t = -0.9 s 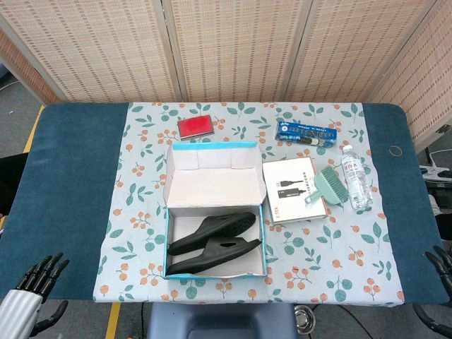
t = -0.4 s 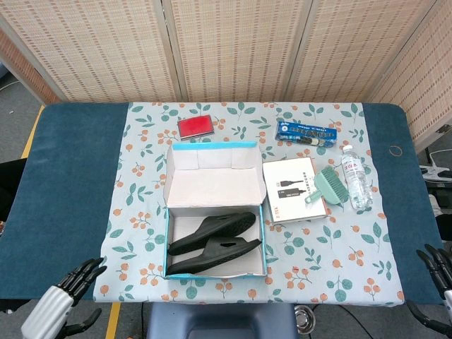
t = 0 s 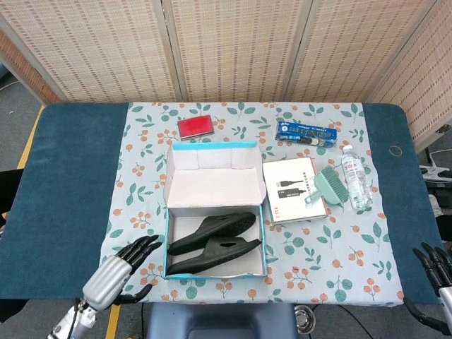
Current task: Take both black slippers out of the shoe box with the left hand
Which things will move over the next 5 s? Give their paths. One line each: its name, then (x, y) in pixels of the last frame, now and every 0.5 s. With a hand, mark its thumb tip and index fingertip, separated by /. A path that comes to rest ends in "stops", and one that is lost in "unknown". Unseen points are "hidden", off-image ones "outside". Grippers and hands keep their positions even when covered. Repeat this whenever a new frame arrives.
black slipper: (213, 231) (213, 231) (213, 230) (213, 230) (213, 229) (215, 225) (206, 216) (123, 179) (101, 189) (100, 201) (103, 207)
left robot hand: (150, 285)/(162, 243) (195, 249)/(206, 213) (208, 244)/(218, 211) (201, 242)/(210, 212) (193, 244)/(200, 221) (195, 239)/(201, 219) (184, 232)/(187, 215) (103, 201)/(99, 185) (90, 204)/(86, 178) (106, 217)/(97, 186) (152, 250)/(152, 208)
right robot hand: (405, 298)/(413, 249) (402, 293)/(410, 246) (404, 290)/(413, 242) (403, 291)/(413, 243) (404, 291)/(414, 244) (402, 293)/(410, 245) (399, 295)/(406, 246) (393, 302)/(398, 254) (394, 307)/(398, 257) stops

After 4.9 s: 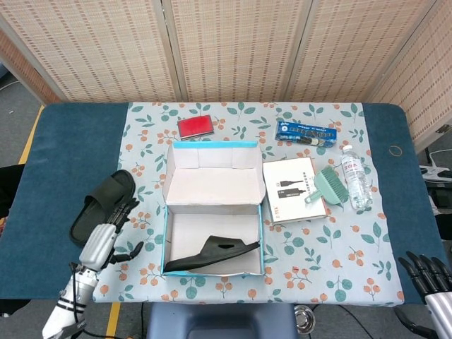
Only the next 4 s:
black slipper: (213, 254) (213, 254) (213, 254) (212, 258) (217, 251) (193, 229) (122, 226) (74, 236) (75, 249)
blue and white shoe box: (214, 208) (214, 208) (214, 208) (213, 215) (216, 219) (206, 224) stops
left robot hand: (142, 243)/(139, 202) (194, 277)/(203, 232) (211, 267)/(220, 228) (202, 269)/(212, 238) (207, 262)/(217, 234) (181, 244)/(190, 212) (109, 242)/(113, 211) (65, 254)/(64, 219) (73, 269)/(69, 227)
right robot hand: (395, 308)/(398, 258) (394, 308)/(398, 258) (397, 307)/(401, 257) (398, 307)/(402, 256) (398, 307)/(402, 257) (394, 310)/(397, 260) (395, 317)/(397, 265) (398, 323)/(400, 270) (401, 327)/(404, 273)

